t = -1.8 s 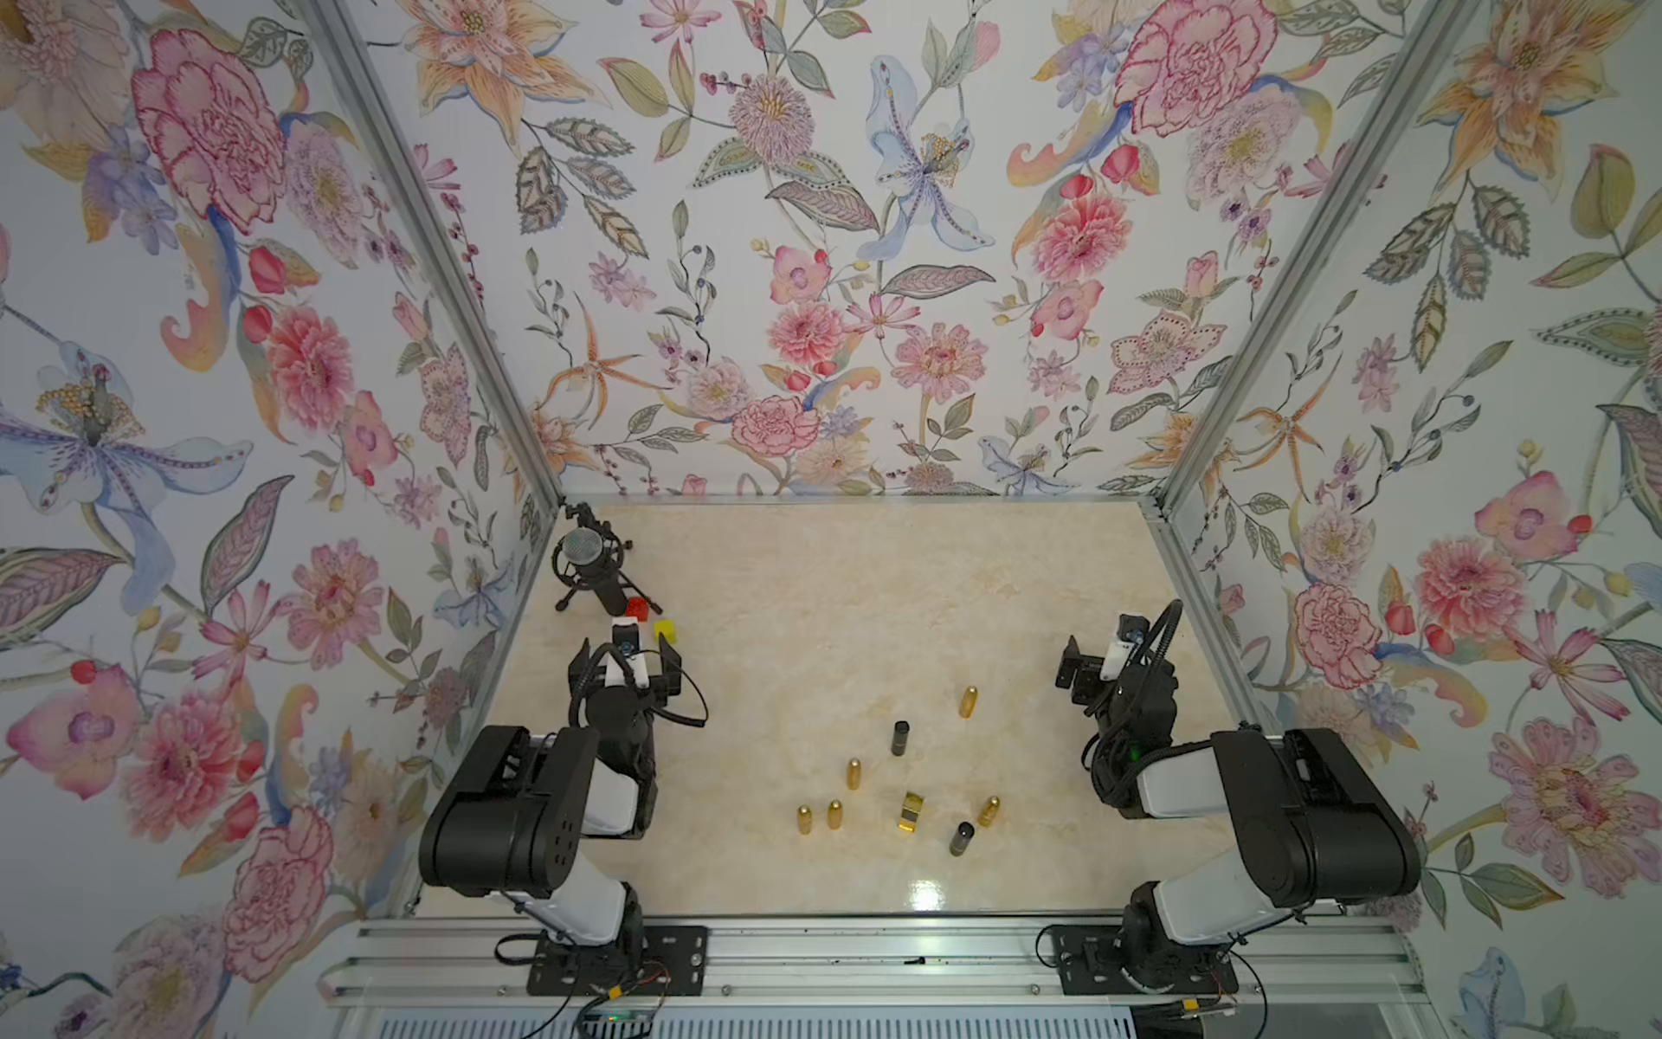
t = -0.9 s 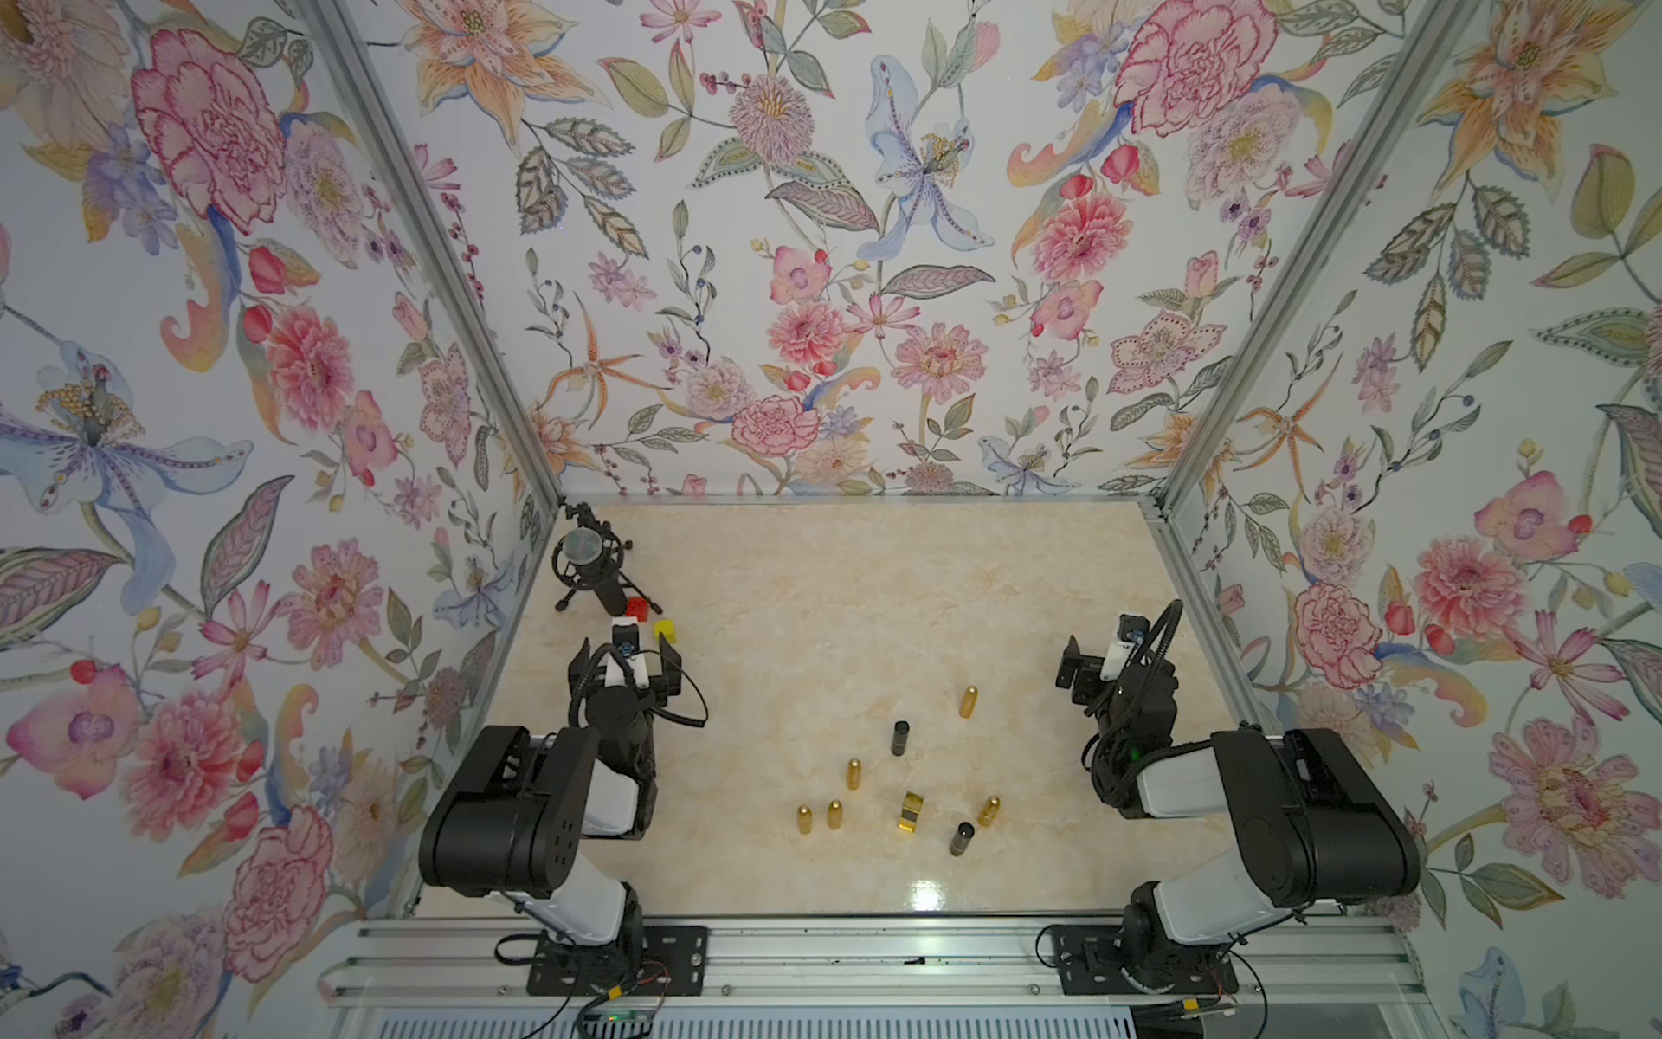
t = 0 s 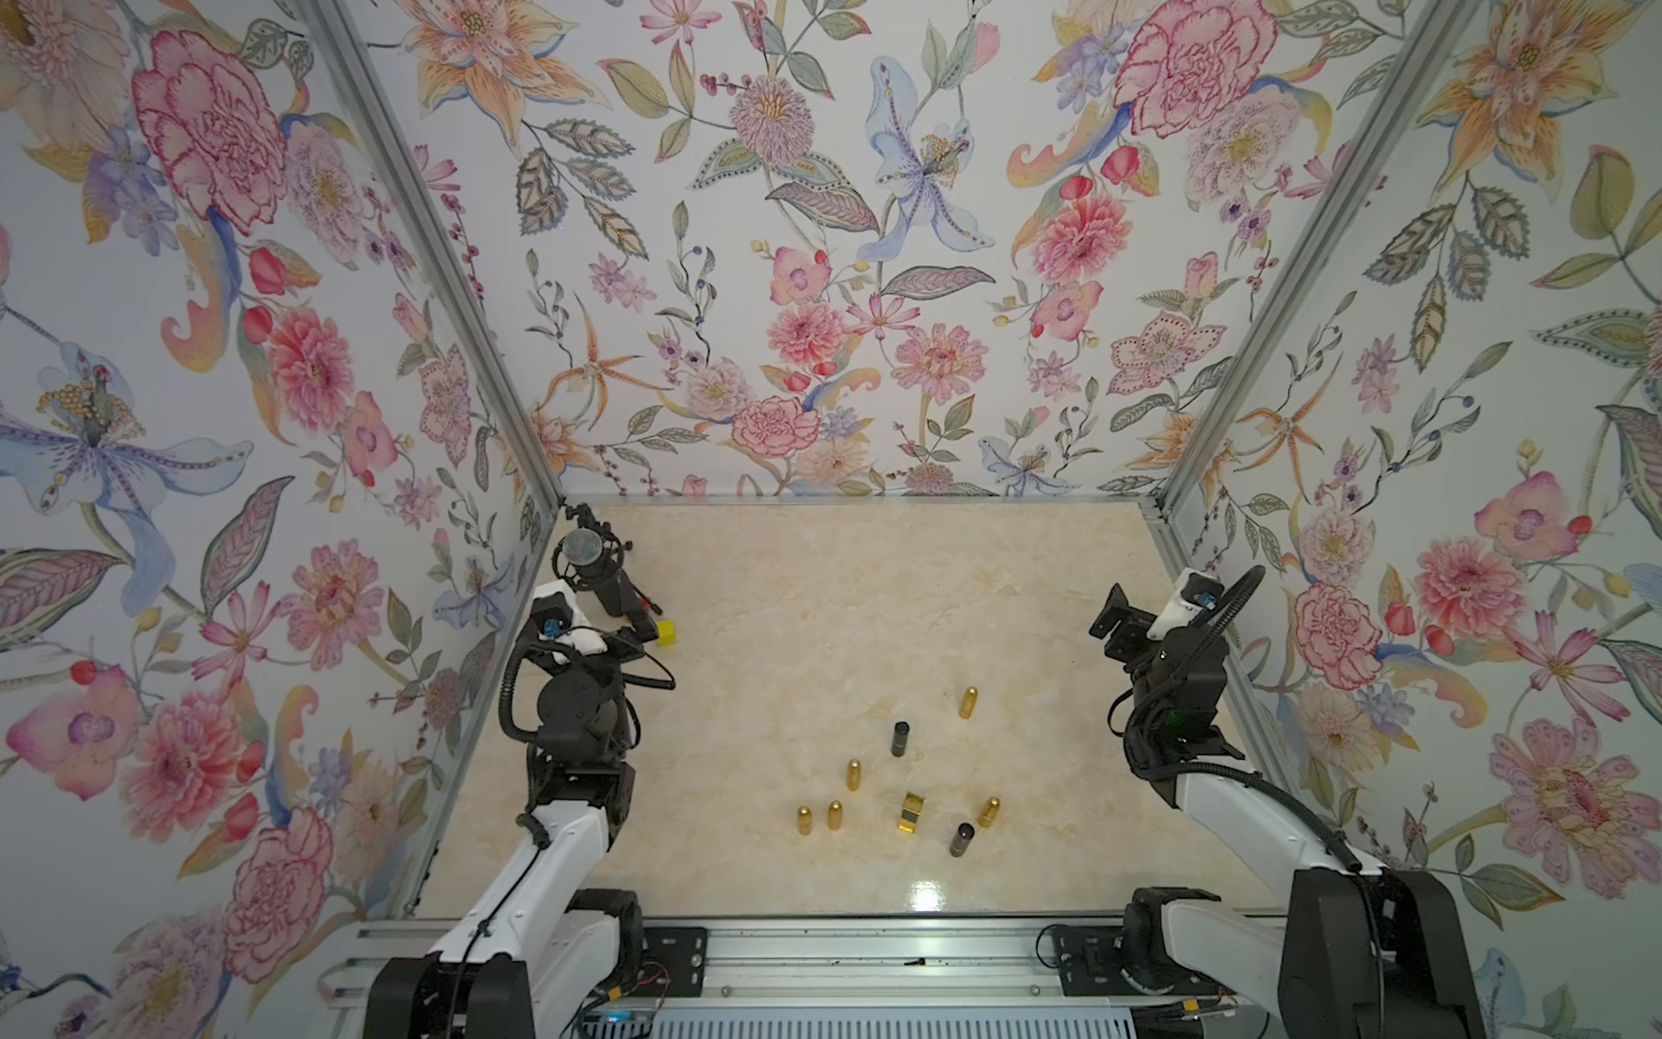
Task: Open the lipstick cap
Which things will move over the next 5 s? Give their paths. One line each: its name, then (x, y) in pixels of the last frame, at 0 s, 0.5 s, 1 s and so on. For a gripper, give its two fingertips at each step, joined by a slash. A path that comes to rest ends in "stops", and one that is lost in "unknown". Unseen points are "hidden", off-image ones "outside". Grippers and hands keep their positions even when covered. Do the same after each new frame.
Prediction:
black lipstick cap: (901, 732) (901, 732) (901, 732) (901, 732) hidden hidden (909, 688) (906, 656) (906, 631) stops
black lipstick base: (898, 745) (898, 745) (898, 745) (898, 745) (898, 745) (897, 745) (901, 717) (898, 665) (895, 640) stops
robot's left gripper: (546, 595)/(622, 572) (593, 584)/(667, 568) (711, 597)/(781, 615) (742, 622)/(805, 654) (742, 627)/(804, 660) (739, 625)/(802, 657) (739, 623)/(803, 656) (804, 603)/(855, 655) (874, 608)/(902, 659) (894, 630)/(904, 652) (893, 629)/(900, 643)
robot's right gripper: (1116, 588)/(1185, 612) (1057, 589)/(1122, 609) (951, 631)/(1016, 631) (871, 724)/(928, 715) (877, 737)/(909, 733) (884, 738)/(902, 735) (899, 718)/(911, 716) (911, 632)/(923, 634) (891, 633)/(902, 635) stops

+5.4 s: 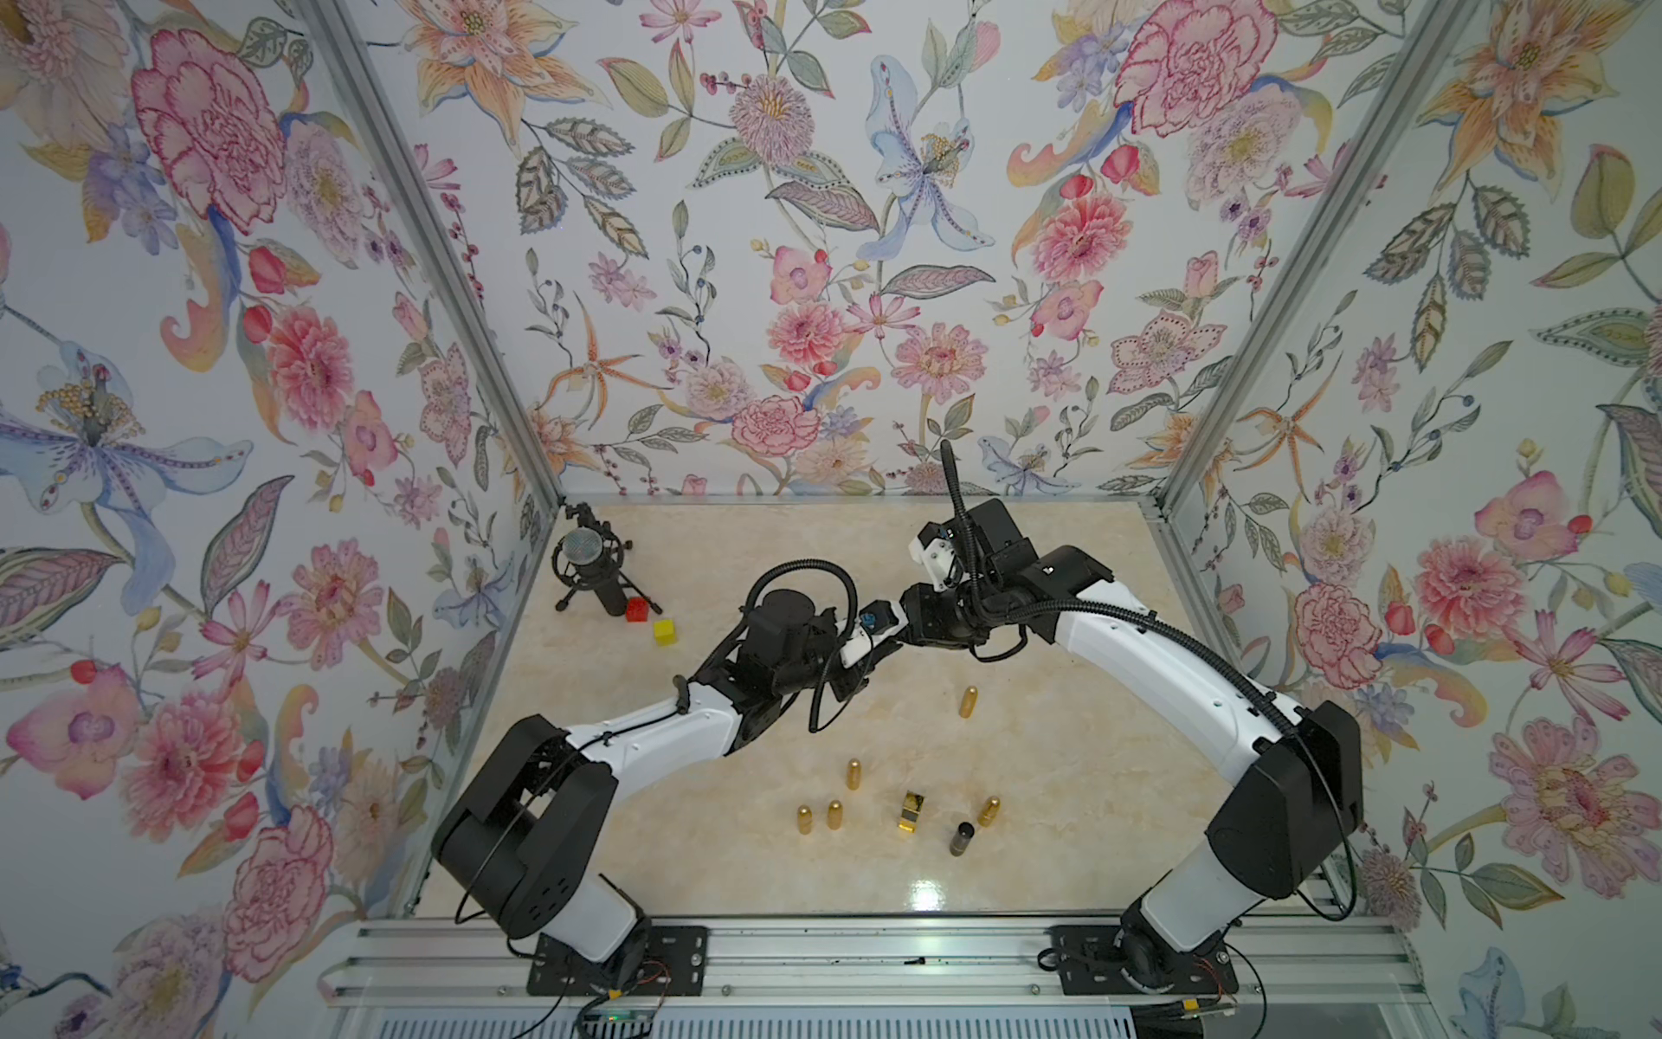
black lipstick base: (893, 642) (893, 642) (892, 642) (889, 642) (879, 644) (853, 638) (843, 622) stops
robot's left gripper: (893, 631)/(900, 645) (892, 632)/(899, 646) (891, 633)/(898, 648) (887, 635)/(894, 649) (870, 640)/(878, 654) (844, 639)/(854, 650) (841, 625)/(852, 636) (841, 624)/(852, 635) (840, 626)/(850, 637) (852, 616)/(862, 627) (856, 614)/(865, 625)
robot's right gripper: (884, 632)/(907, 634) (887, 631)/(902, 633) (889, 630)/(900, 631) (886, 631)/(898, 632) (899, 617)/(911, 619) (919, 601)/(930, 603) (917, 658)/(929, 659) (916, 654)/(931, 654) (912, 635)/(934, 635) (856, 612)/(882, 606) (841, 608)/(856, 604)

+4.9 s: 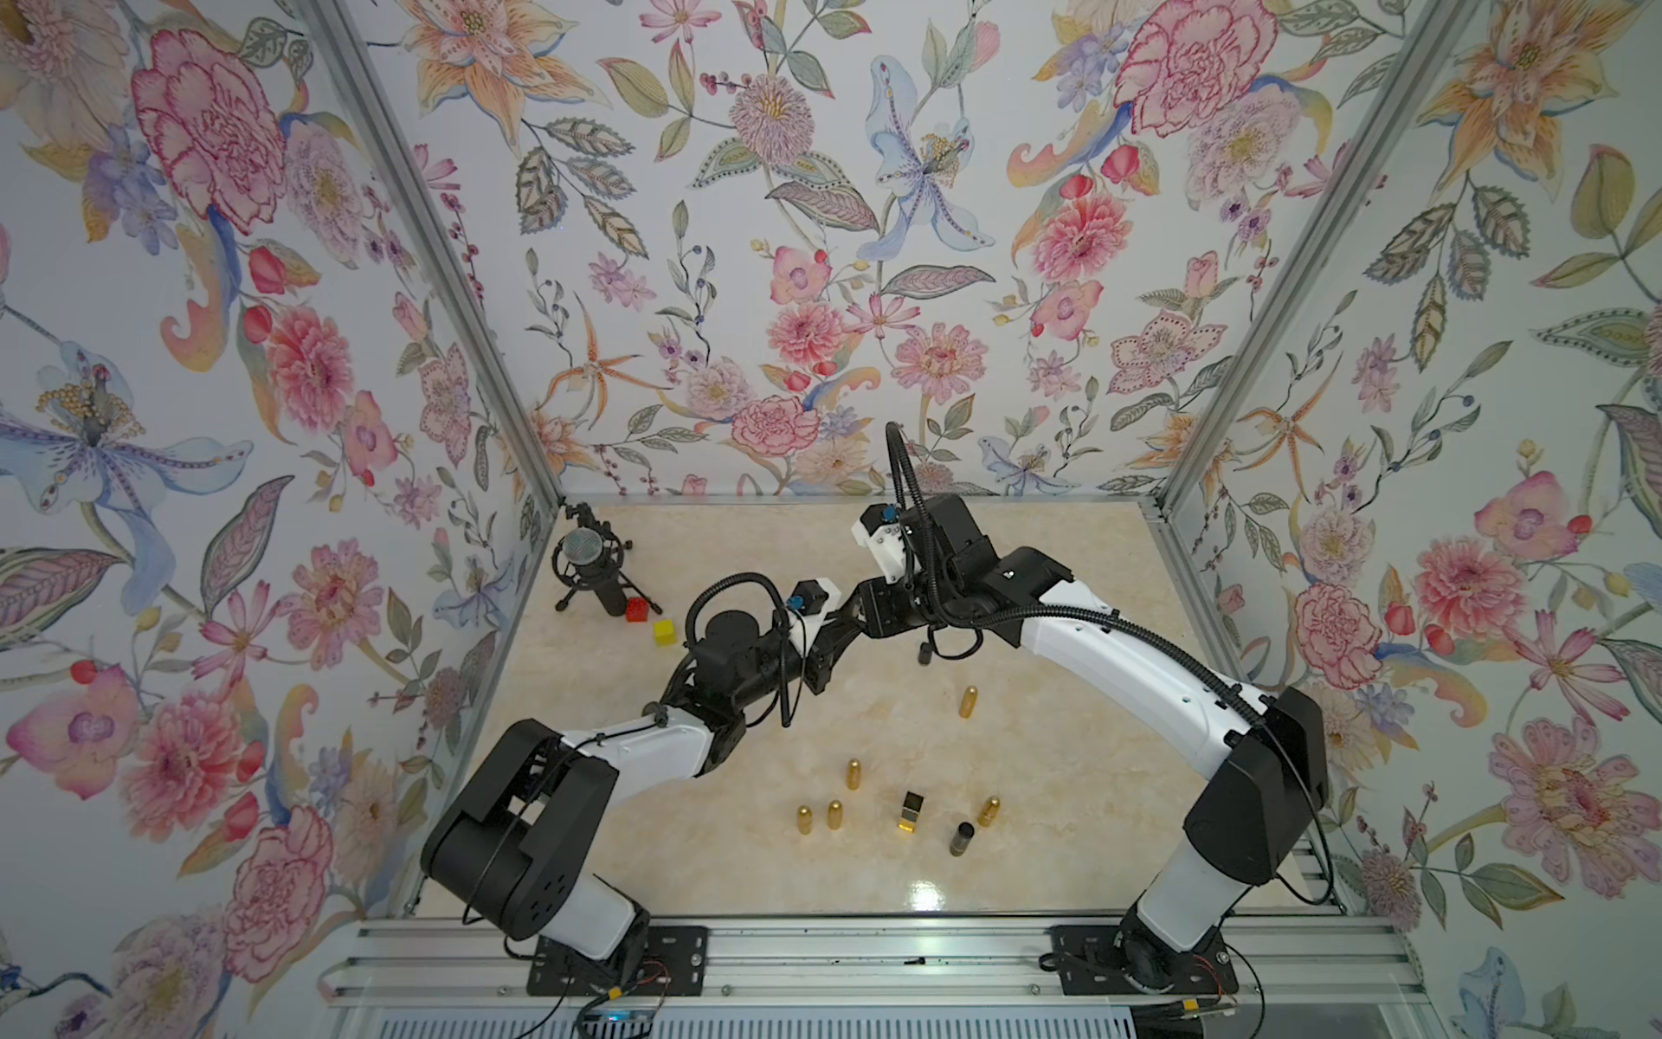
black lipstick base: (849, 613) (864, 606) (910, 585) (927, 597) (935, 621) (942, 645) stops
robot's left gripper: (855, 614)/(865, 625) (855, 617)/(865, 628) (835, 604)/(878, 652) (828, 602)/(876, 646) (826, 595)/(875, 638) (825, 595)/(875, 638) (825, 595)/(875, 638) (824, 596)/(874, 640) (840, 603)/(889, 652) stops
robot's right gripper: (841, 614)/(859, 609) (846, 606)/(854, 603) (885, 577)/(893, 576) (958, 604)/(967, 604) (944, 625)/(953, 625) (940, 631)/(949, 631) (937, 637)/(955, 636) (948, 618)/(976, 618) (951, 676)/(984, 675) (957, 693)/(976, 692) (961, 695)/(973, 694)

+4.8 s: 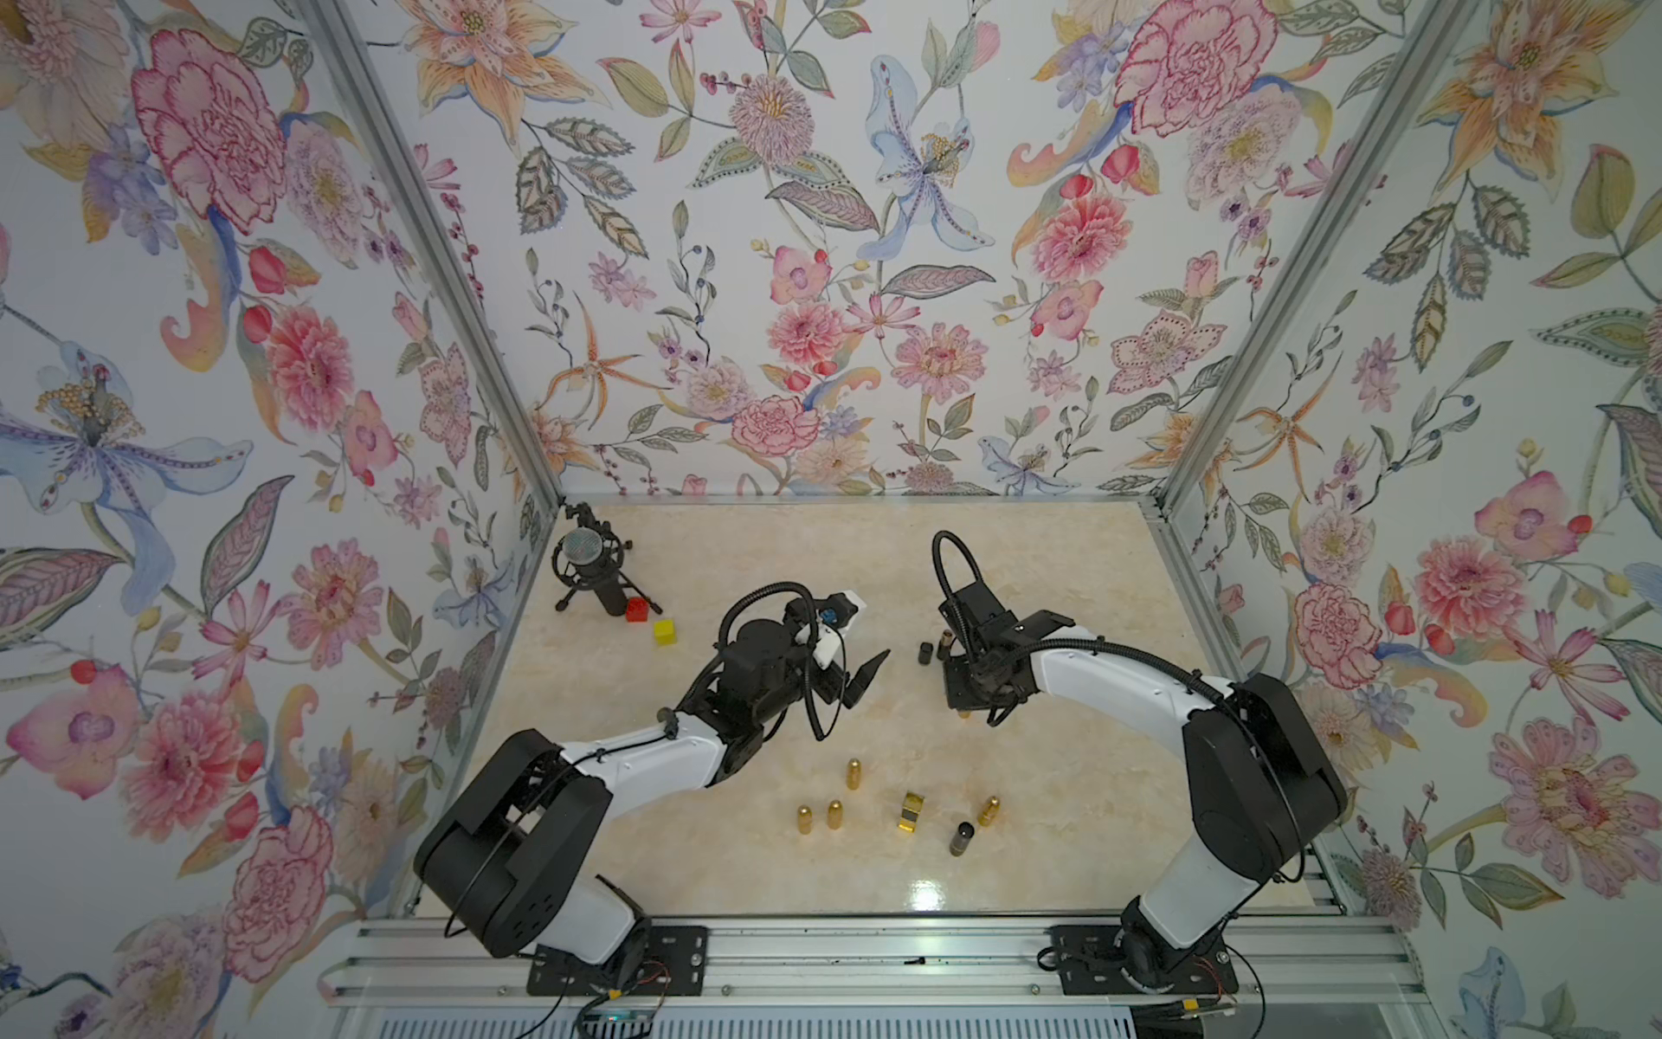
gold lipstick cap: hidden hidden (941, 647) (923, 636) (919, 636) (921, 635) (938, 622) (987, 634) hidden hidden (963, 683)
gold lipstick base: (966, 709) (954, 685) (934, 656) (911, 645) (906, 647) (906, 647) (898, 652) (888, 646) (880, 641) stops
robot's left gripper: (839, 604)/(888, 652) (840, 604)/(888, 653) (870, 612)/(907, 667) (898, 624)/(920, 664) (908, 626)/(921, 651) (912, 635)/(919, 648) (899, 647)/(906, 660) (887, 642)/(895, 655) (878, 635)/(887, 646) stops
robot's right gripper: (960, 695)/(974, 695) (959, 695)/(971, 695) (937, 634)/(949, 635) (913, 629)/(924, 631) (907, 632)/(918, 634) (908, 629)/(919, 631) (926, 613)/(936, 616) (980, 638)/(991, 641) (969, 681)/(980, 682) (959, 683)/(973, 683) (956, 669)/(979, 671)

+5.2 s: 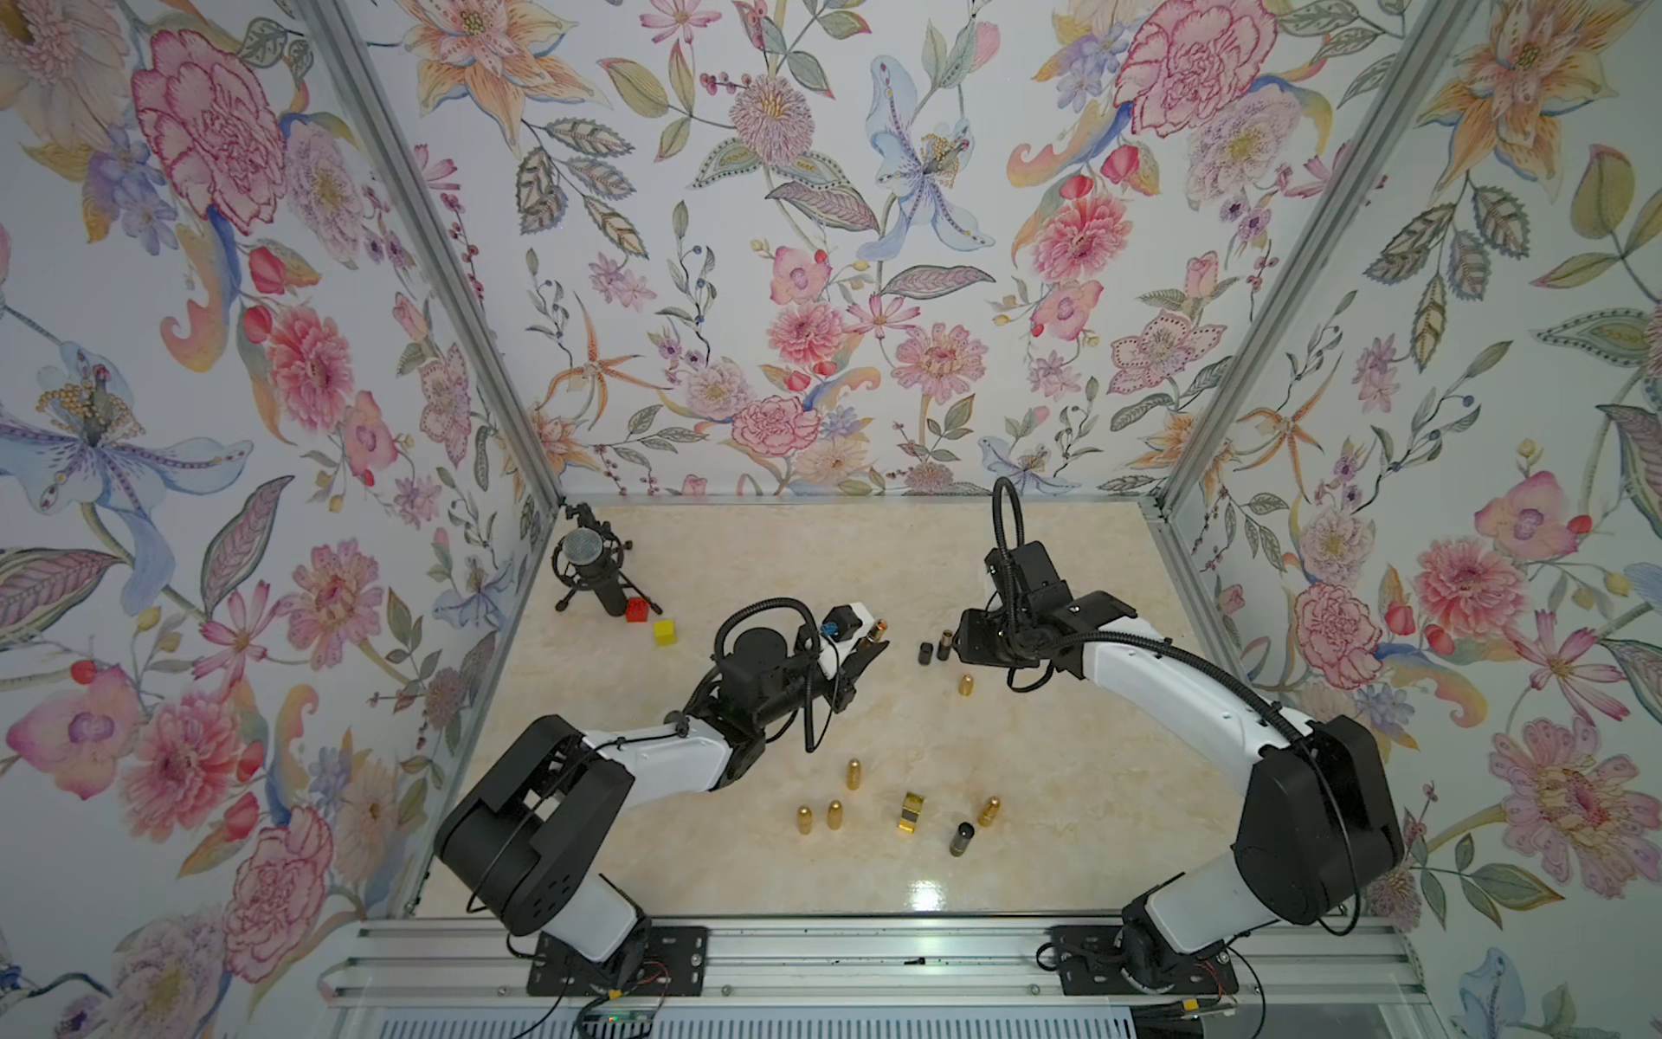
robot's left gripper: (877, 631)/(886, 642) (881, 629)/(890, 640) (883, 628)/(892, 640) (886, 630)/(895, 642) (884, 629)/(897, 647) (845, 623)/(889, 676) (814, 626)/(863, 672) stops
robot's right gripper: (953, 642)/(978, 645) (887, 603)/(913, 605) (866, 623)/(885, 624) (868, 624)/(883, 625) (875, 624)/(884, 624) (888, 615)/(898, 614) (875, 641)/(884, 639) (875, 651)/(885, 649) stops

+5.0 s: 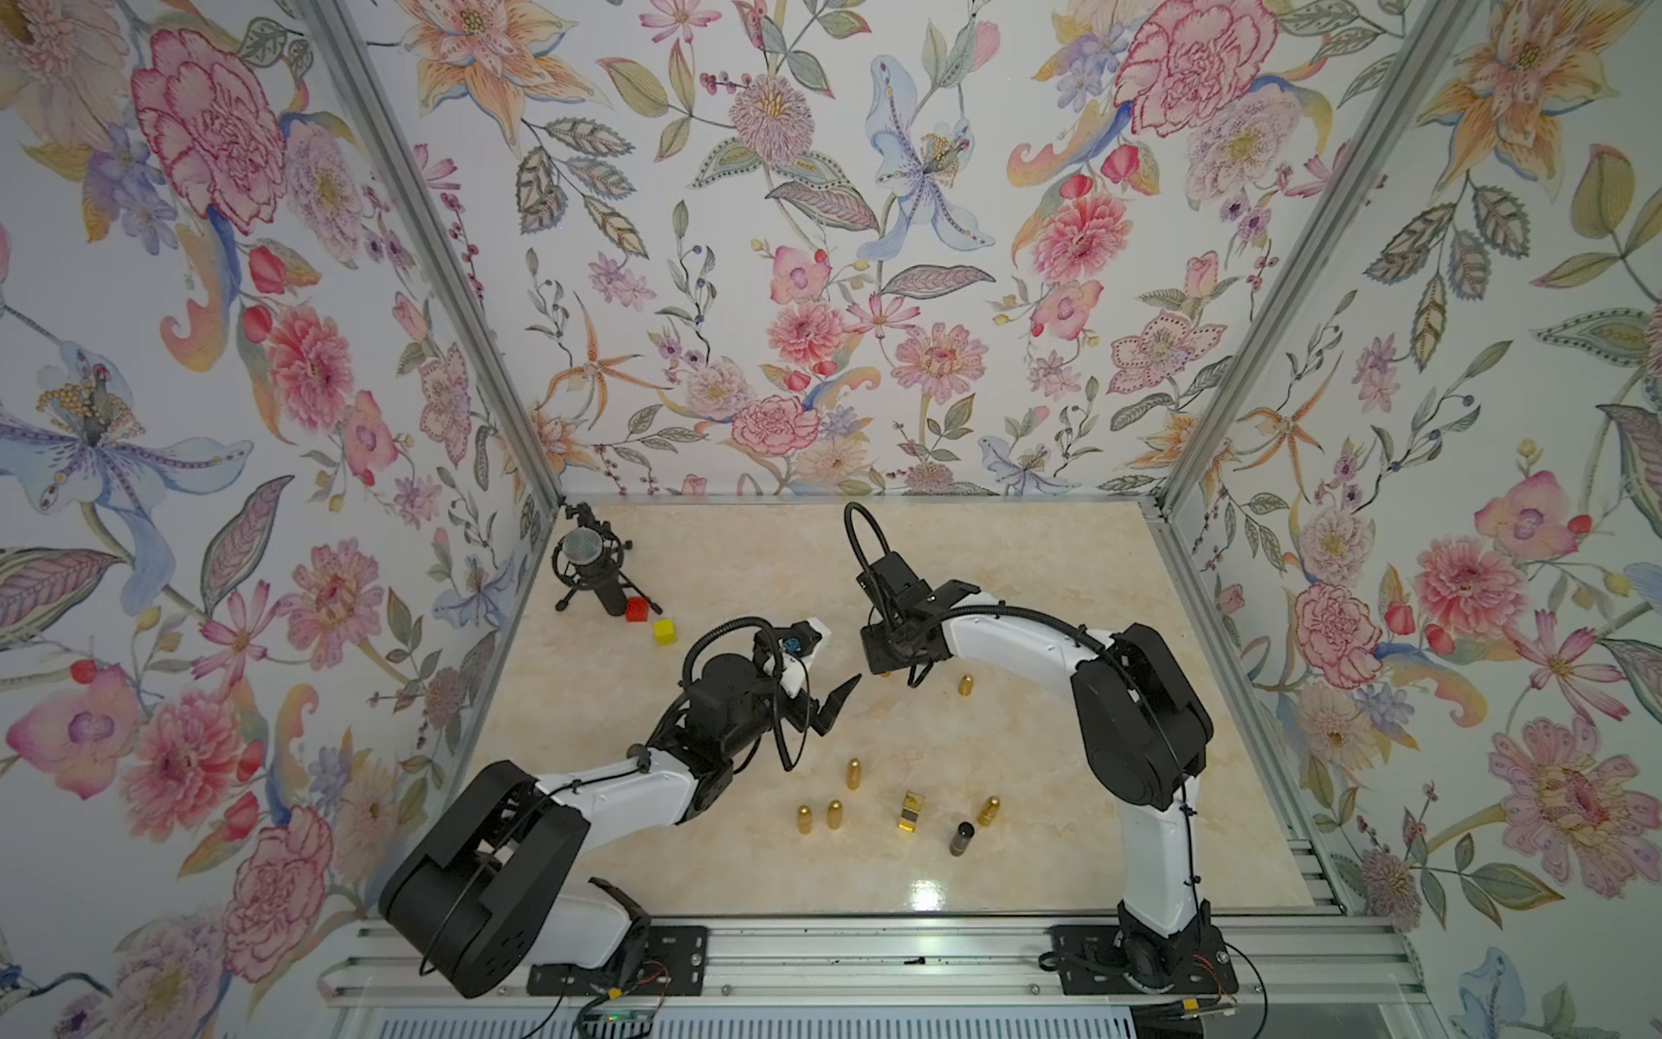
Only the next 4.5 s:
square gold and black lipstick: (909, 810) (909, 810) (909, 810) (909, 810) hidden hidden (919, 714) (894, 673) stops
robot's left gripper: (808, 630)/(858, 676) (797, 630)/(849, 677) (786, 638)/(840, 684) (777, 638)/(833, 684) (774, 640)/(830, 684) (774, 643)/(829, 687) (798, 635)/(849, 687) (882, 635)/(909, 686) (889, 647)/(905, 678) (894, 658)/(902, 673)
robot's right gripper: (871, 655)/(897, 649) (900, 660)/(930, 650) (900, 796)/(933, 767) (900, 821)/(928, 792) (903, 820)/(917, 803) (907, 805)/(919, 794) (920, 703)/(935, 698) (891, 664)/(904, 662) stops

